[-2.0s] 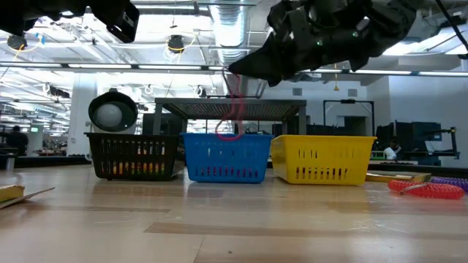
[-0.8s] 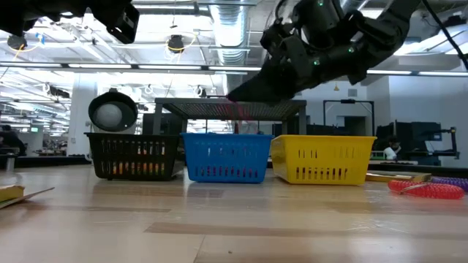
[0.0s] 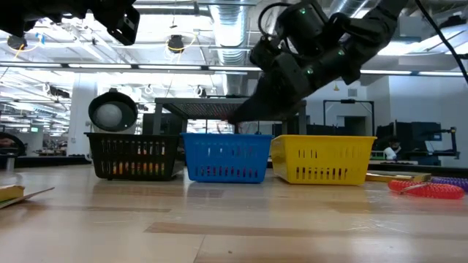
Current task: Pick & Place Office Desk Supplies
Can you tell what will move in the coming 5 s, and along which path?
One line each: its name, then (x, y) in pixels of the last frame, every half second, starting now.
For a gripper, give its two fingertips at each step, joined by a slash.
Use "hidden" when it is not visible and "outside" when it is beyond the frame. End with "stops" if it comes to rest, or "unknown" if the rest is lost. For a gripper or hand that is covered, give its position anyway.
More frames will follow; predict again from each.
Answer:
thin red cable: (233, 148) (232, 152) (230, 164) (230, 167) (230, 167) (230, 167) (230, 167) (232, 167) stops
robot's left gripper: outside outside outside outside outside (139, 39)/(114, 14) (116, 124)/(85, 101) (114, 152)/(76, 130) (57, 181)/outside (89, 141)/(42, 132) (104, 152)/(63, 148)
robot's right gripper: (228, 120)/(228, 120) (233, 128)/(233, 129) (234, 125)/(233, 129) (235, 49)/(231, 59) outside/(251, 7) outside outside outside outside outside outside

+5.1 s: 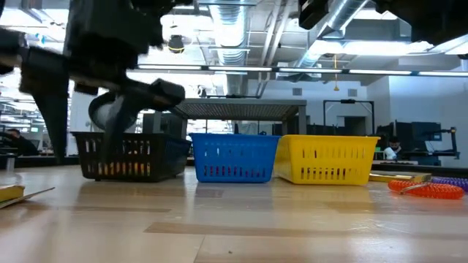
Crayola crayon box: (4, 196) (4, 196) (4, 196) (4, 196) (4, 196) (4, 196) (4, 196) hidden hidden (53, 143) (111, 115)
robot's left gripper: (109, 163)/(70, 161) (104, 154)/(63, 152) (93, 102)/(34, 89) (113, 168)/(57, 158) (63, 198)/outside (38, 205)/outside (23, 202)/outside (11, 199)/outside (35, 176)/(33, 175) (102, 121)/(101, 121) (167, 28)/(166, 27)

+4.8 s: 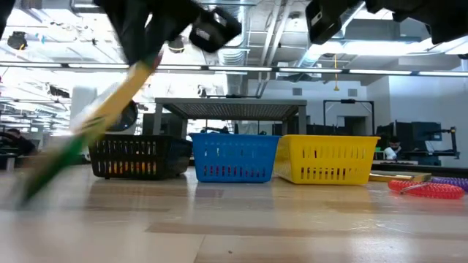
Crayola crayon box: (89, 127) (143, 96) (196, 66) (249, 35) (251, 44) (254, 54) (259, 54) (267, 48) (275, 43) (278, 40) (278, 40)
robot's left gripper: (141, 80)/(140, 79) outside outside (249, 4)/(249, 4) (255, 29)/(254, 29) (244, 30)/(244, 29) (264, 11)/(264, 10) (270, 3)/(270, 3) (274, 9)/(274, 8) stops
robot's right gripper: outside outside/(264, 11) (260, 12)/(253, 38) (250, 49)/(249, 65) (249, 47)/(249, 63) (269, 25)/(265, 43) (268, 30)/(265, 47) (269, 6)/(264, 26) (272, 10)/(268, 22) (271, 17)/(269, 23) (271, 19)/(270, 22)

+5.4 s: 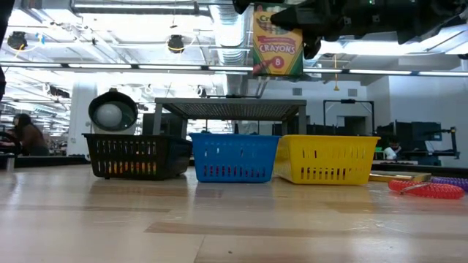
Crayola crayon box: (278, 39) (301, 38) (318, 62) (298, 104) (295, 112) (297, 120) (300, 131) (319, 169) stops
robot's left gripper: outside outside outside outside outside outside outside outside outside (225, 14)/outside (222, 6)/outside
robot's right gripper: (271, 21)/(270, 23) (293, 18)/(292, 21) (310, 43)/(309, 45) (289, 84)/(288, 85) (286, 96)/(285, 96) (288, 102)/(285, 103) (290, 88)/(282, 92) (308, 35)/(296, 47) outside/(310, 16) outside/(352, 9) (442, 42)/(416, 79)

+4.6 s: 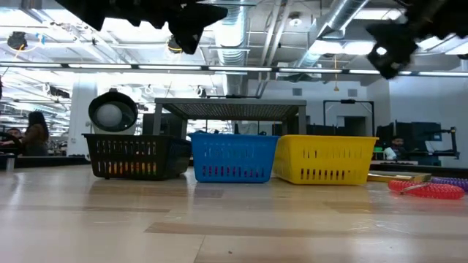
purple coil wristband: (453, 183) (453, 183) (453, 183) (453, 183) (453, 183) (456, 184) (453, 175) (444, 159) (379, 81) hidden hidden
robot's left gripper: (225, 12)/outside (222, 6)/outside (219, 9)/outside outside outside outside outside outside outside outside outside
robot's right gripper: outside/(368, 27) (441, 80)/(422, 107) (452, 160)/(455, 168) (460, 171)/(466, 174) (463, 182)/(467, 185) outside outside outside (394, 63)/(393, 64) outside outside

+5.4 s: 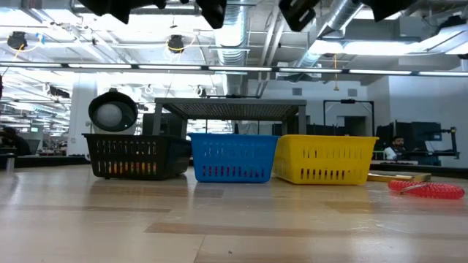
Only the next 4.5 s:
purple coil wristband: hidden hidden hidden hidden hidden hidden hidden (178, 4) (170, 47) (165, 96)
robot's left gripper: outside outside outside outside outside outside outside outside (167, 39)/(167, 37) (164, 87)/(163, 86)

